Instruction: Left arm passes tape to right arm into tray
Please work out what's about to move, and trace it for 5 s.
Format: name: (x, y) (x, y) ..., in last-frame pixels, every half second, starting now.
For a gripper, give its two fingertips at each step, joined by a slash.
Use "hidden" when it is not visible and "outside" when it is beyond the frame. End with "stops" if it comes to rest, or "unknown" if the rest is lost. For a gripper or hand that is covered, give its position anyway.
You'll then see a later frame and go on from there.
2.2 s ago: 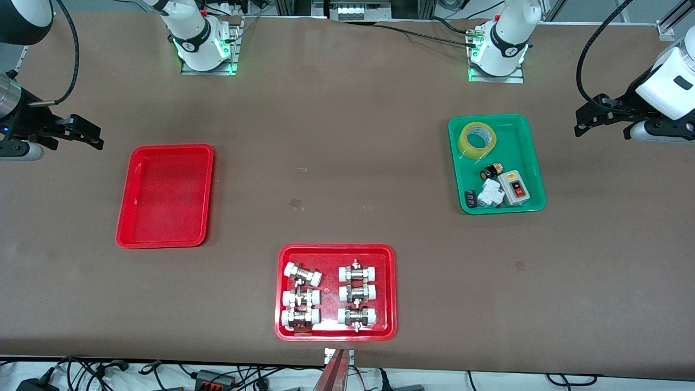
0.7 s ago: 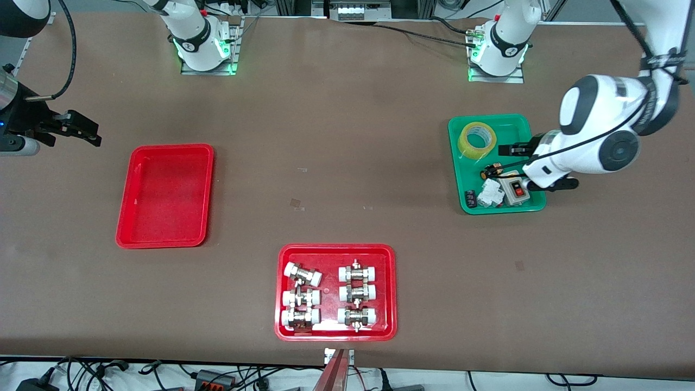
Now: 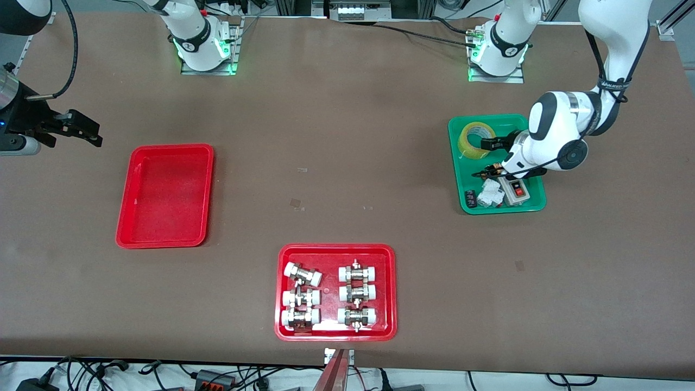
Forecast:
yellow tape roll: (477, 140) (478, 141) (480, 142) (451, 125) (407, 100) (344, 110) (334, 118) stops
robot's left gripper: (483, 142)/(509, 137) (482, 139)/(496, 136) (486, 137)/(492, 136) (511, 144)/(518, 143) (433, 103)/(440, 105) (351, 108)/(358, 109) (344, 116)/(351, 116) stops
robot's right gripper: (56, 143)/(98, 143) (56, 144)/(99, 144) (57, 145)/(99, 146) (68, 146)/(108, 145) (141, 142)/(174, 135) (208, 147)/(234, 134) (260, 134)/(286, 112) (291, 128)/(320, 108) (302, 130)/(331, 111) (307, 132)/(337, 112) (315, 130)/(338, 114)

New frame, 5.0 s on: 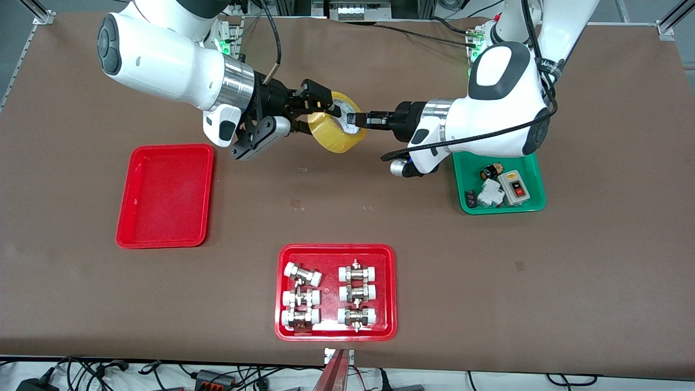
yellow tape roll: (337, 122) (337, 122) (338, 123) (280, 149) (220, 177) (176, 194) (167, 191) (172, 189) (166, 186) (166, 191) (166, 192)
robot's left gripper: (347, 118)/(354, 118) (347, 119)/(354, 119) (349, 117)/(359, 117) (446, 113)/(471, 112) (537, 112)/(570, 120) (571, 138)/(610, 151) (579, 146)/(625, 158) (569, 130)/(614, 137) (576, 142)/(623, 149) (582, 146)/(627, 150) (585, 131)/(630, 134)
robot's right gripper: (313, 130)/(339, 114) (319, 130)/(336, 118) (319, 130)/(336, 119) (301, 148)/(318, 139) (209, 193)/(221, 194) (152, 194)/(159, 197) (156, 192)/(162, 193) (158, 190)/(162, 192) (153, 190)/(164, 191) (110, 201)/(134, 198) (74, 188)/(111, 188)

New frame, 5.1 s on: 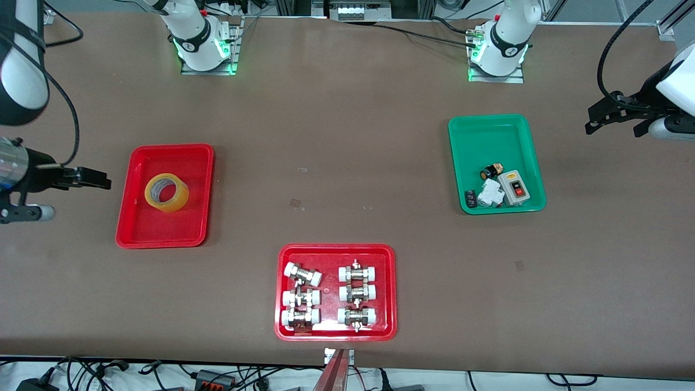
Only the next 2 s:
robot's right gripper: (69, 185)/(107, 185) (48, 180)/(88, 185) (25, 182)/(71, 185) (33, 171)/(77, 175) (49, 148)/(91, 151)

